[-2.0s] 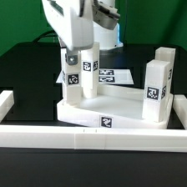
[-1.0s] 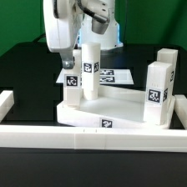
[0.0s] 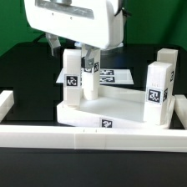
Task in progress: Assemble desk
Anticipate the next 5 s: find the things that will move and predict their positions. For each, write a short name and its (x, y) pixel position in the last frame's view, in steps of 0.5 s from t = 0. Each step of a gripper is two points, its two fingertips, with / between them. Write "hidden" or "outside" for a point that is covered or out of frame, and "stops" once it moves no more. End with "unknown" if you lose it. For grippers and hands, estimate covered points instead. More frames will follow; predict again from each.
white desk leg: (72, 78) (72, 78) (71, 78) (70, 79) (68, 79) (67, 79) (67, 79) (68, 80) (69, 81) (71, 81) (71, 81)
white desk top with attached legs: (116, 107) (116, 107) (114, 107) (113, 107) (112, 107) (112, 107) (113, 107) (113, 107) stops
gripper: (60, 57)/(85, 66) (55, 60)/(89, 64) (51, 62)/(87, 63) (61, 62)/(77, 63) (62, 62)/(77, 64) (61, 61)/(72, 65) (65, 61)/(71, 66) (68, 61)/(69, 66) (72, 63)/(67, 68) (78, 62)/(65, 71) (77, 61)/(71, 73)

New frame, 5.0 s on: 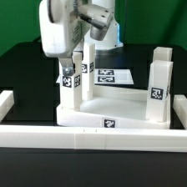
gripper: (77, 61)/(71, 73) (72, 62)/(80, 73) (64, 63)/(86, 71) (55, 65)/(87, 70) (58, 66)/(81, 69) (62, 66)/(77, 68) (63, 65)/(74, 69) (65, 65)/(69, 70) (67, 65)/(67, 70) (71, 65)/(67, 71) (72, 66)/(65, 71)

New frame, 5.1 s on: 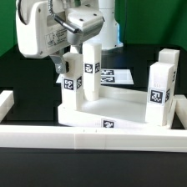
gripper: (73, 66)/(65, 71) (75, 64)/(64, 76) (68, 64)/(72, 76) (63, 65)/(85, 74) (59, 66)/(89, 73) (57, 67)/(88, 72) (65, 68)/(79, 71) (67, 68)/(77, 72) (68, 68)/(73, 73) (71, 68)/(71, 73) (75, 70)/(68, 74)

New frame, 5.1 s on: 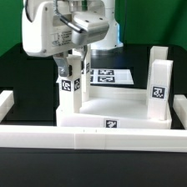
white desk leg: (70, 84) (71, 84) (72, 85) (72, 85) (72, 85) (72, 85) (72, 85) (72, 85) stops
white desk top with attached legs: (113, 107) (113, 107) (113, 107) (113, 107) (113, 107) (113, 107) (113, 107) (114, 107) (115, 107) (117, 109) (119, 110)
gripper: (76, 71)/(68, 74) (80, 70)/(65, 76) (78, 69)/(69, 78) (71, 67)/(77, 77) (63, 69)/(85, 77) (56, 70)/(88, 75) (64, 71)/(78, 74) (65, 71)/(77, 74) (68, 71)/(75, 75) (72, 71)/(70, 75) (76, 71)/(70, 75)

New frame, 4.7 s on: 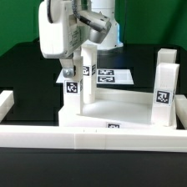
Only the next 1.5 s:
gripper: (74, 71)/(70, 75) (77, 71)/(70, 75) (80, 70)/(69, 74) (80, 70)/(69, 73)

